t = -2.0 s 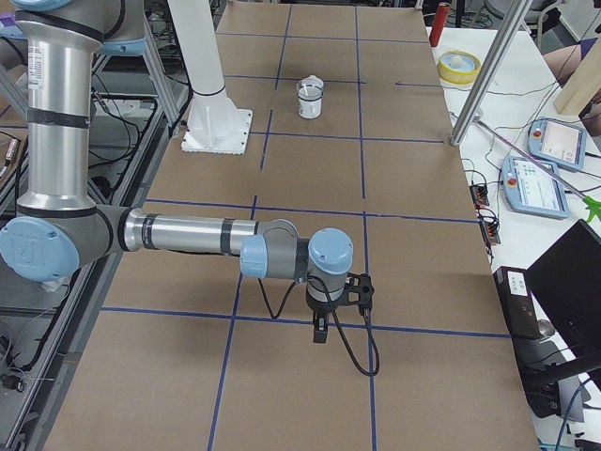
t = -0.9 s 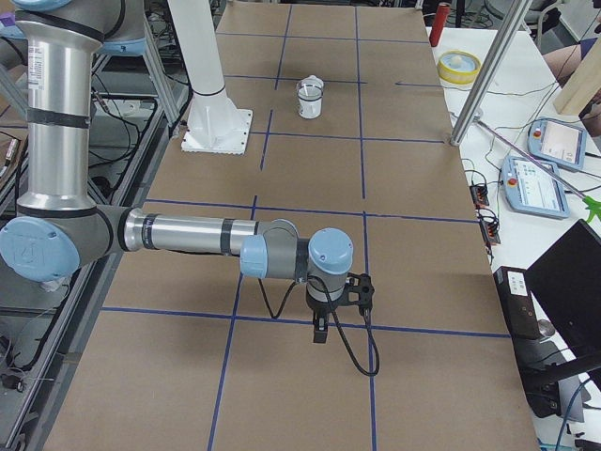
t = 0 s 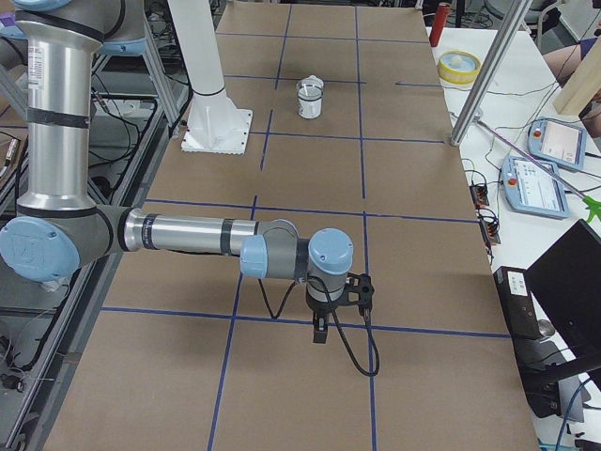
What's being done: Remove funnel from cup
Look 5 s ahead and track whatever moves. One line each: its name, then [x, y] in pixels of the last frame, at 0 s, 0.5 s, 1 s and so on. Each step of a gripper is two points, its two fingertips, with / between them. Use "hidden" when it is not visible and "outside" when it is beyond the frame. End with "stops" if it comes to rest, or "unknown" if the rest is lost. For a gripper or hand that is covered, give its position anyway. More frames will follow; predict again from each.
clear glass funnel: [311, 94] [311, 94] [311, 94] [311, 94] [311, 94] [311, 94] [311, 94] [311, 94] [310, 93] [308, 92] [324, 78]
robot's left gripper: outside outside outside [350, 4]/[356, 10] [340, 40]/[351, 47] [318, 68]/[329, 79] [311, 84]/[320, 96] [310, 92]/[318, 102] [311, 98]/[314, 102] [311, 99]/[312, 100] [314, 84]/[315, 85]

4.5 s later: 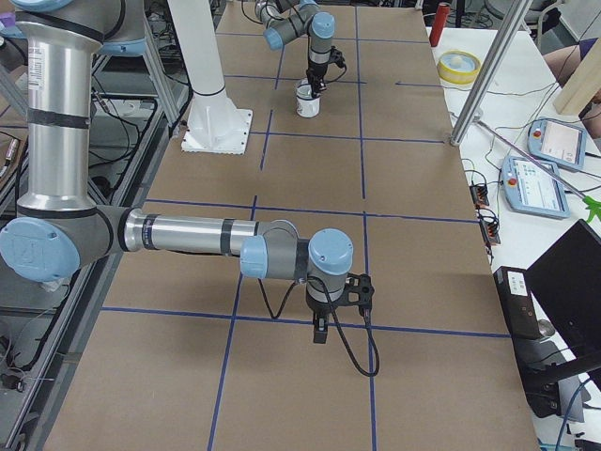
clear glass funnel: [308, 92] [324, 77] [340, 63] [370, 68] [386, 75] [397, 81] [391, 91] [391, 94] stops
robot's left gripper: [311, 99]/[312, 99] [315, 83]/[315, 84] [349, 66]/[350, 67] [382, 68]/[383, 68] [403, 71]/[403, 71] [401, 81]/[401, 81] [396, 88]/[396, 87] [392, 89]/[397, 87] [376, 86]/[387, 85] [353, 74]/[361, 79] [328, 68]/[333, 76]

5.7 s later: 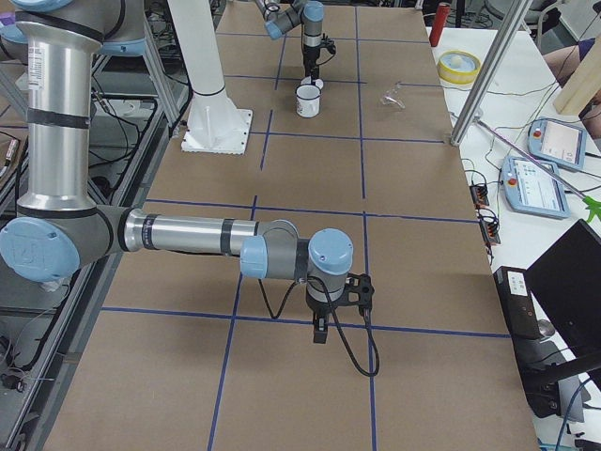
robot's left gripper: [306, 80]/[311, 89] [305, 80]/[309, 89] [306, 80]/[310, 88] [307, 80]/[311, 86] [310, 80]/[313, 85] [311, 79]/[313, 82] [317, 64]/[320, 68] [319, 63]/[323, 67] [311, 78]/[314, 82] [308, 81]/[311, 86] [306, 84]/[310, 88]

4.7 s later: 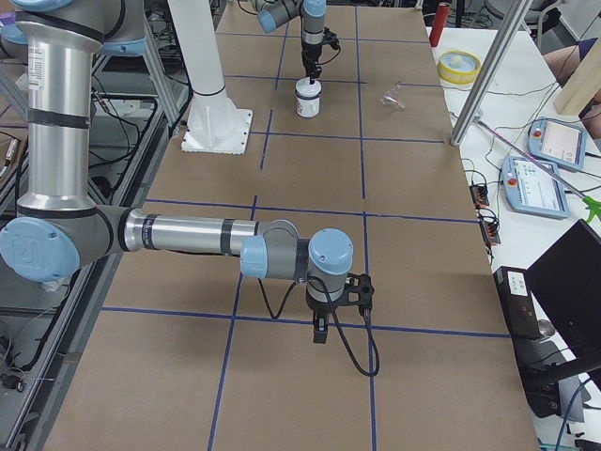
robot's left gripper: [307, 82]/[310, 87] [307, 84]/[310, 89] [306, 84]/[310, 89] [306, 84]/[310, 89] [305, 81]/[311, 90] [322, 63]/[327, 71] [347, 26]/[350, 34] outside outside outside outside

